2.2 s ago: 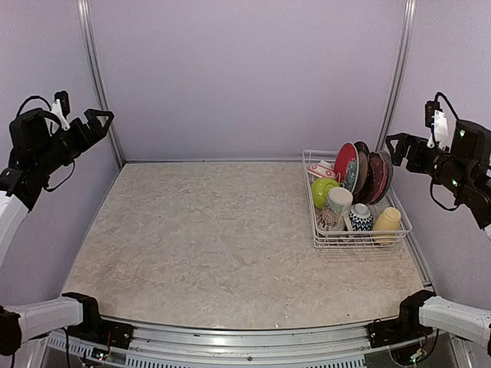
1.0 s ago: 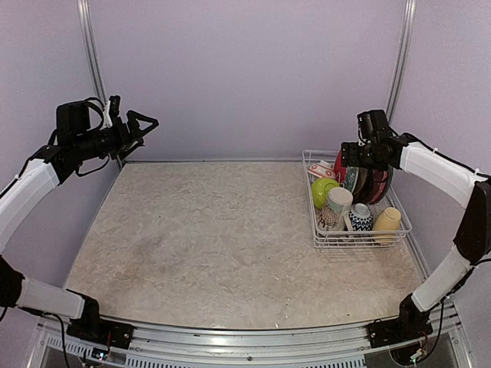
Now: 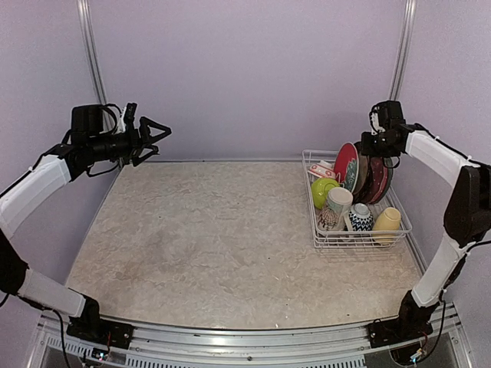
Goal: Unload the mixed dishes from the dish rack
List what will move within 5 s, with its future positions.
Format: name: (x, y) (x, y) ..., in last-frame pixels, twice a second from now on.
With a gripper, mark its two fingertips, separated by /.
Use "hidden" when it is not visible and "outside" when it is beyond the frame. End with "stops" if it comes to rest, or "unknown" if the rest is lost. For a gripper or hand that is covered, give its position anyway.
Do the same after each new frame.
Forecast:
cream plate with dark striped rim: (361, 173) (361, 173) (361, 173) (362, 171) (362, 168) (371, 158) (380, 143) (383, 123) (320, 144) (266, 162) (248, 170)
robot's left gripper: (158, 148)/(170, 131) (161, 151)/(172, 133) (162, 151)/(173, 133) (161, 149)/(173, 131) (161, 152)/(174, 134) (162, 153)/(175, 136) (164, 154)/(178, 137) (172, 155)/(185, 138) (182, 162)/(192, 144) (216, 182)/(217, 162) (218, 181)/(219, 175)
robot's right gripper: (362, 147)/(375, 149) (365, 156)/(371, 156) (367, 161)/(369, 161) (367, 159)/(369, 159) (370, 155)/(371, 155) (382, 142)/(383, 142) (396, 128)/(397, 128) (406, 112)/(407, 112) (344, 139)/(345, 139) (286, 153)/(286, 153) (268, 163)/(269, 164)

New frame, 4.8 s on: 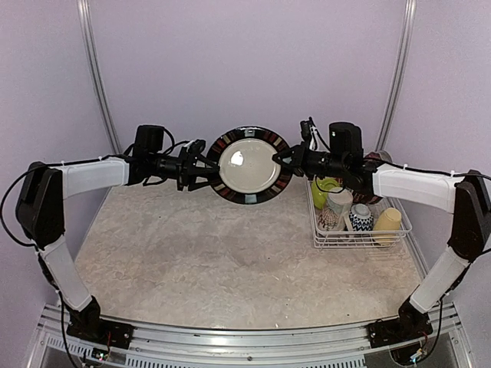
cream plate with dark striped rim: (249, 165) (246, 176) (197, 202) (142, 225) (126, 234) (128, 240) stops
robot's left gripper: (218, 181)/(219, 170) (219, 183)/(219, 183) (193, 195)/(193, 194) (124, 238)/(125, 237) (115, 251)/(115, 250) (109, 268)/(113, 242) (99, 260)/(103, 227) (126, 172)/(146, 150) (161, 134)/(186, 125) (155, 134)/(178, 127) (147, 134)/(166, 121)
robot's right gripper: (274, 157)/(274, 158) (270, 167)/(270, 168) (266, 160)/(284, 170) (294, 166)/(321, 168) (318, 171)/(349, 171) (329, 159)/(360, 157) (344, 154)/(377, 153) (350, 161)/(381, 161) (345, 167)/(370, 168) (350, 169)/(361, 170) (356, 167)/(358, 167)

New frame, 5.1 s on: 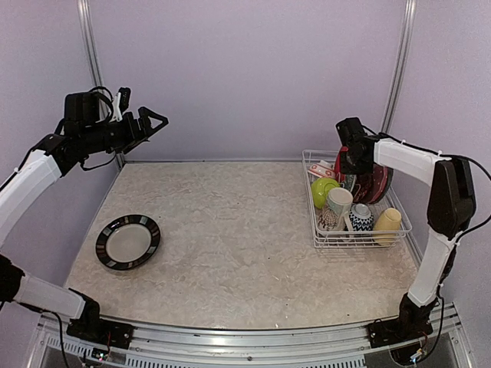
red plate with teal flower: (345, 171) (353, 164) (371, 146) (334, 148) (296, 157) (260, 174) (257, 180) (218, 190) (134, 210) (125, 233) (127, 237)
robot's left gripper: (148, 134)/(166, 121) (148, 135)/(166, 121) (157, 143)/(174, 128) (183, 161)/(197, 143) (221, 184)/(228, 163) (230, 186)/(233, 171) (231, 185)/(231, 184) (207, 197)/(208, 195) (119, 226)/(120, 224) (112, 247)/(113, 245) (113, 253)/(116, 238)
robot's right gripper: (356, 167)/(358, 167) (358, 159)/(360, 159) (386, 136)/(388, 137) (359, 133)/(360, 133) (314, 161)/(314, 162) (283, 168)/(283, 169) (279, 168)/(279, 169) (271, 166)/(280, 180) (288, 156)/(303, 160) (294, 159)/(312, 161) (299, 159)/(317, 160)

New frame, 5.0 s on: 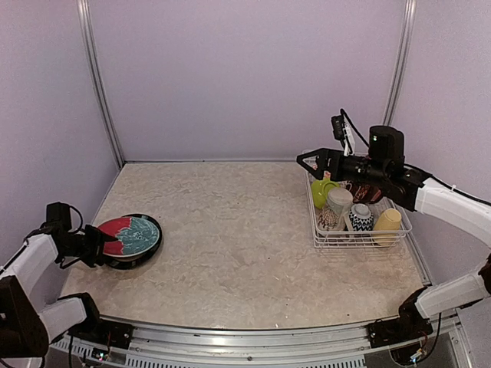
pale green plate with flower: (380, 177) (380, 177) (380, 177) (380, 177) (380, 177) (380, 177) (380, 177) (380, 177) (382, 176) (389, 172) (403, 158)
robot's left gripper: (113, 253)/(116, 238) (103, 264)/(110, 233) (97, 248)/(108, 218) (125, 141)/(146, 120) (141, 136)/(164, 125) (141, 132)/(162, 123) (150, 140)/(171, 130) (162, 156)/(183, 147) (162, 154)/(182, 144) (163, 153)/(182, 143) (166, 156)/(184, 144)
robot's right gripper: (299, 159)/(317, 160) (301, 160)/(321, 162) (303, 162)/(324, 163) (341, 165)/(371, 165) (392, 166)/(412, 170) (395, 162)/(404, 164) (389, 166)/(395, 168) (386, 169)/(390, 169) (387, 168)/(390, 168) (398, 161)/(400, 161) (416, 148)/(419, 148)

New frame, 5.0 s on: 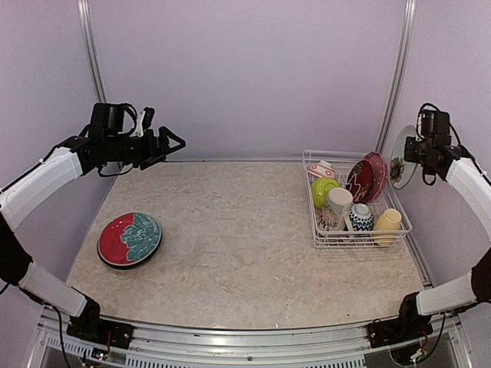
pale green plate with flower: (404, 157) (395, 139) (334, 152) (303, 168) (295, 172) (216, 199) (124, 218) (127, 226) (127, 230) (125, 240) (126, 241)
robot's left gripper: (166, 156)/(184, 144) (169, 158)/(187, 146) (215, 170)/(224, 149) (272, 188)/(278, 171) (279, 177)/(280, 174) (196, 206)/(198, 203) (111, 230)/(111, 226) (118, 235)/(118, 231) (117, 248)/(120, 227) (103, 257)/(108, 226) (90, 246)/(97, 214)
robot's right gripper: (416, 148)/(419, 148) (411, 133)/(414, 134) (353, 149)/(354, 151) (323, 159)/(324, 160) (314, 168)/(315, 169) (313, 165)/(324, 175) (320, 161)/(335, 166) (322, 159)/(338, 164) (322, 158)/(339, 164) (321, 159)/(338, 164) (326, 157)/(347, 160)

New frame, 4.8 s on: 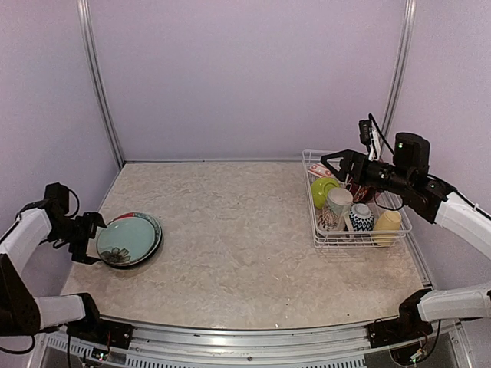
pink polka-dot plate: (373, 178) (373, 178) (373, 178) (373, 178) (373, 178) (373, 178) (373, 178) (375, 177) (379, 174) (395, 156) (371, 150)
robot's left gripper: (99, 259)/(104, 228) (84, 203)/(91, 169) (114, 132)/(129, 105) (102, 148)/(117, 127) (108, 138)/(117, 115) (135, 144)/(144, 124) (144, 148)/(153, 128) (146, 150)/(157, 131) (147, 152)/(159, 133) (155, 152)/(168, 135) (178, 161)/(187, 142)
robot's right gripper: (322, 159)/(340, 164) (338, 159)/(364, 160) (361, 161)/(389, 166) (375, 165)/(400, 173) (378, 168)/(393, 174) (378, 168)/(388, 172) (376, 169)/(384, 172) (378, 172)/(382, 173) (385, 166)/(390, 167) (408, 145)/(414, 147) (388, 145)/(392, 148)

